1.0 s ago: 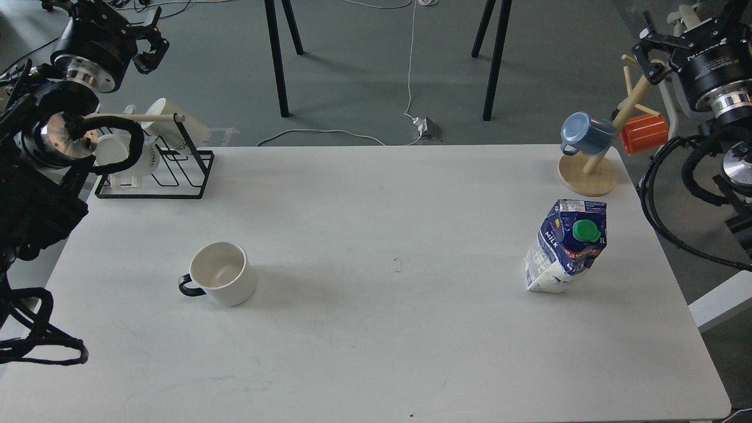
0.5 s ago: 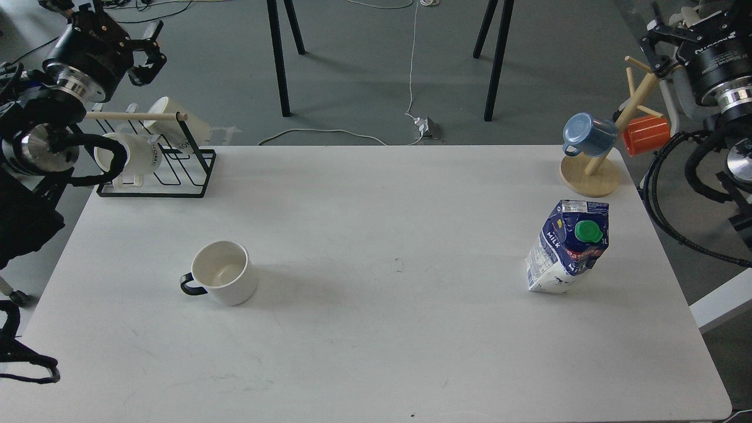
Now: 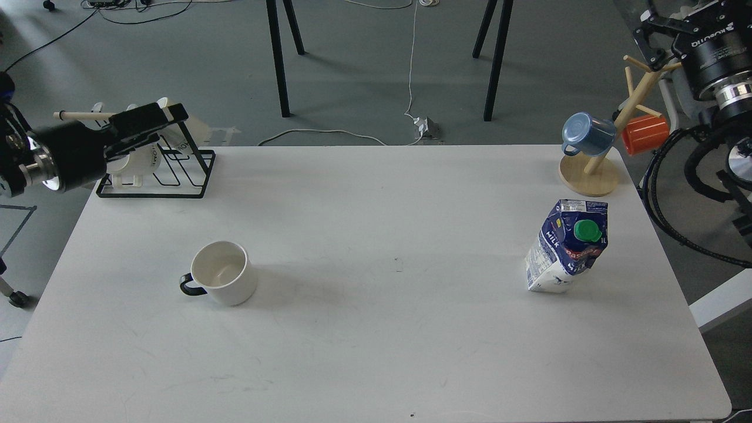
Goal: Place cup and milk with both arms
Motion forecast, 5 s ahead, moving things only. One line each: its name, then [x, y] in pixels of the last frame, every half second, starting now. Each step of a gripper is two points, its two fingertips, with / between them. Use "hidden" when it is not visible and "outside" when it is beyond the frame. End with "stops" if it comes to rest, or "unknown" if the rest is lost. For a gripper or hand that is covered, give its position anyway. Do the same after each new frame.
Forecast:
white mug with black handle: [221, 274] [221, 274] [218, 273] [246, 253] [356, 235] [380, 288] [387, 294] stops
robot's left gripper: [177, 116]/[149, 135] [217, 231]/[192, 213] [200, 252]/[198, 250] [229, 235]/[229, 235] [350, 200]/[350, 200] [376, 264]/[373, 260] [392, 273]/[365, 238] [339, 80]/[316, 105] outside/[197, 40] outside/[187, 40] outside/[168, 42]
robot's right gripper: outside outside/[652, 18] outside/[648, 31] outside/[655, 34] outside/[703, 3] outside outside outside/[698, 50] [735, 202]/[667, 220] [638, 286]/[586, 303] [607, 278]/[556, 293]

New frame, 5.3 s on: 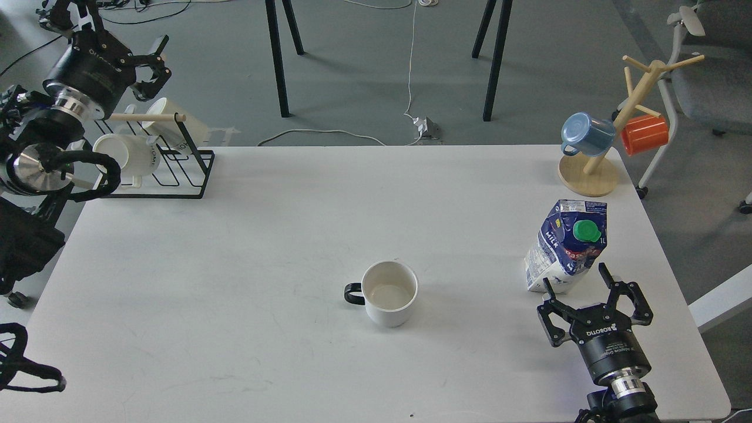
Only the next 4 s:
blue and white milk carton with green cap: [566, 246] [566, 246] [567, 239] [520, 240] [472, 259] [447, 274] stops
robot's left gripper: outside/[168, 44] outside/[157, 43] [90, 3]/[142, 52] [89, 5]/[141, 55] [91, 8]/[143, 57] [92, 14]/[142, 62] [92, 17]/[142, 65] [88, 16]/[140, 64] [95, 13]/[151, 58]
robot's right gripper: [595, 266]/[545, 279] [599, 254]/[550, 263] [582, 240]/[565, 243] [537, 230]/[521, 234] [463, 261]/[446, 269] [469, 264]/[432, 282] [480, 280]/[432, 304] [524, 297]/[475, 322] [652, 196]/[589, 216]

